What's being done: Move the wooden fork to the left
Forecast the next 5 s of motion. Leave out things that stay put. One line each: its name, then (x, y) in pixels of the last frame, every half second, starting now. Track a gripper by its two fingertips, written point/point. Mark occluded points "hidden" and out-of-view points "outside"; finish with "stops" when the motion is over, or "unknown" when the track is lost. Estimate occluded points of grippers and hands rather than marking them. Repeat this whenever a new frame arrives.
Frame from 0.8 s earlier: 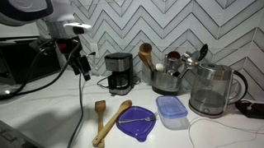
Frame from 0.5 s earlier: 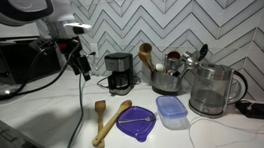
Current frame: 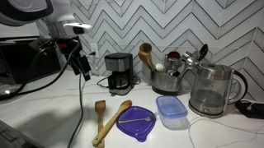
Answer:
wooden slotted fork: (113, 121) (113, 121) (113, 121) (113, 121) (113, 121) (113, 121) (113, 121) (114, 121) (116, 120) (118, 116) (110, 108)
purple plastic lid: (136, 123) (136, 123) (136, 123) (136, 123) (136, 123) (136, 123) (136, 123) (136, 123) (140, 126) (144, 129) (144, 129)
silver metal fork: (138, 120) (138, 120) (138, 120) (138, 120) (138, 120) (138, 120) (138, 120) (138, 120) (142, 122) (145, 124) (146, 125)
clear container with blue lid: (172, 112) (172, 112) (172, 112) (172, 112) (172, 112) (172, 112) (172, 112) (172, 112) (175, 111) (179, 110) (179, 110)
gripper: (88, 81)/(79, 75) (89, 84)/(78, 80) (92, 101)/(79, 97) (99, 119)/(85, 113) (104, 121)/(90, 116) (104, 122)/(89, 116) (107, 127)/(92, 121) (112, 130)/(98, 123) (112, 130)/(104, 127) (111, 129)/(107, 127) (109, 116)/(104, 115)

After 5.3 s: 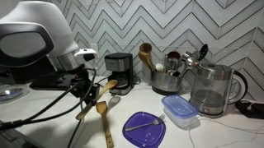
wooden slotted fork: (97, 98) (73, 92) (59, 84) (51, 79) (50, 78) (40, 79) (43, 83) (49, 87) (54, 92) stops
gripper: (95, 105)/(90, 105) (72, 96)/(65, 98) (58, 86)/(52, 88) (53, 82)/(47, 84) (52, 81)/(46, 84) (45, 80)/(39, 82) (49, 85)/(44, 87) (55, 91)/(51, 93) (60, 92)/(55, 94) (60, 85)/(48, 92) (49, 74)/(30, 81)

